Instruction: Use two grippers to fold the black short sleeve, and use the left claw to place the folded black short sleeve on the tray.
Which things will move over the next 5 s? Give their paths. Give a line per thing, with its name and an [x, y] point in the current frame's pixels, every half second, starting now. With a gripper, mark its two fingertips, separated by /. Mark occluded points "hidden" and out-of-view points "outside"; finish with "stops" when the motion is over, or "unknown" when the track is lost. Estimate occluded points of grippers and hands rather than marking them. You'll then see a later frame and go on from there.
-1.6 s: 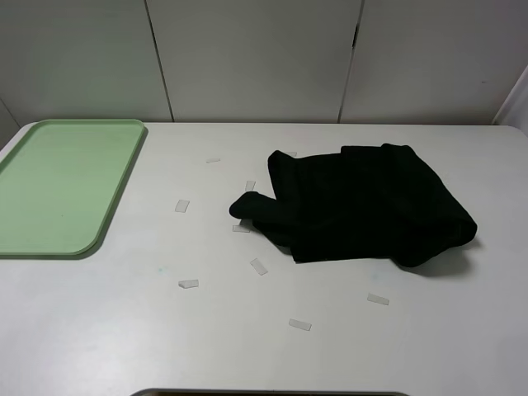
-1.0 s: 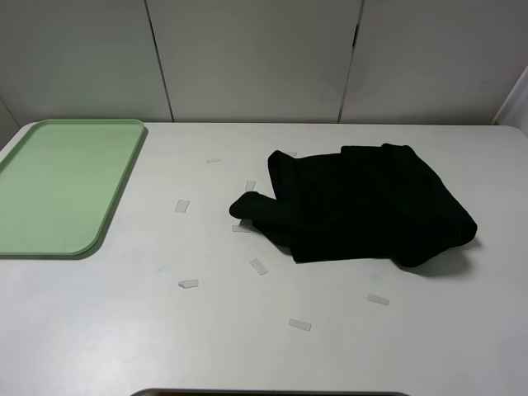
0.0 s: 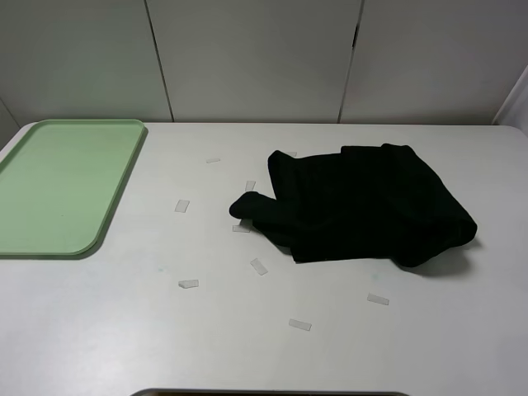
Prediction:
left gripper: outside outside outside outside outside [232, 196]/[288, 167] [239, 210]/[294, 181] [258, 214]/[310, 188] [280, 206]/[330, 184] [285, 207]/[331, 187] [297, 204]/[312, 197]

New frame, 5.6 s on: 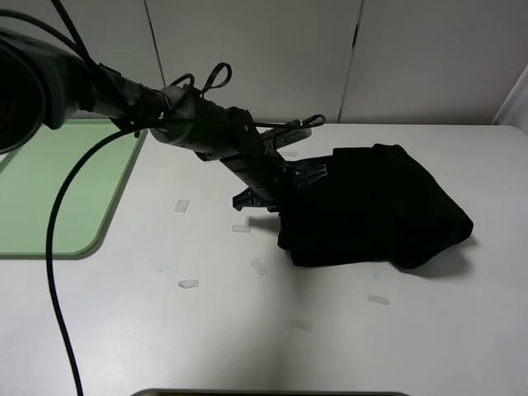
black short-sleeve shirt: [370, 207] [331, 208] [291, 208] [251, 209] [259, 213] [276, 222] [288, 223] [291, 219] [295, 221] [298, 223] [299, 222]
left gripper: [295, 205]/[302, 200] [261, 190]/[269, 187] [227, 176]/[236, 173] [193, 161]/[203, 160] [221, 165]/[231, 164] [259, 181]/[269, 180] [289, 188]/[309, 186] [284, 172]/[353, 169] [253, 166]/[331, 177] [232, 174]/[308, 194] [247, 191]/[312, 208]

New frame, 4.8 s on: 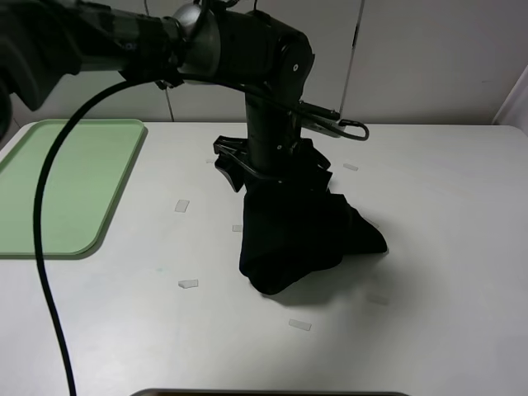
black short-sleeve shirt: [298, 223] [302, 221] [301, 219] [301, 219] [305, 226] [307, 227] [297, 222] [241, 207] [187, 191] [129, 177] [85, 172]
left gripper: [237, 192]/[310, 210] [267, 187]/[317, 202] [242, 172]/[310, 189] [234, 194]/[306, 202] [250, 225]/[312, 230] [261, 230]/[301, 234] [259, 225]/[282, 227] [206, 198]/[228, 198] [156, 176]/[179, 174] [100, 162]/[122, 157] [46, 160]/[67, 154]

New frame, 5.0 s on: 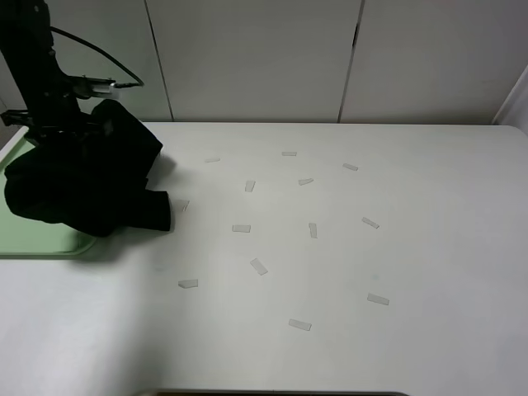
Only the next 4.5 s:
black short-sleeve shirt: [87, 172] [55, 173] [33, 177] [32, 180] stops
left gripper: [49, 159]/[70, 153] [10, 163]/[32, 157] [0, 168]/[7, 162] [0, 169]/[14, 156] [0, 144]/[20, 131] [0, 129]/[48, 118] [0, 132]/[2, 117] outside outside outside

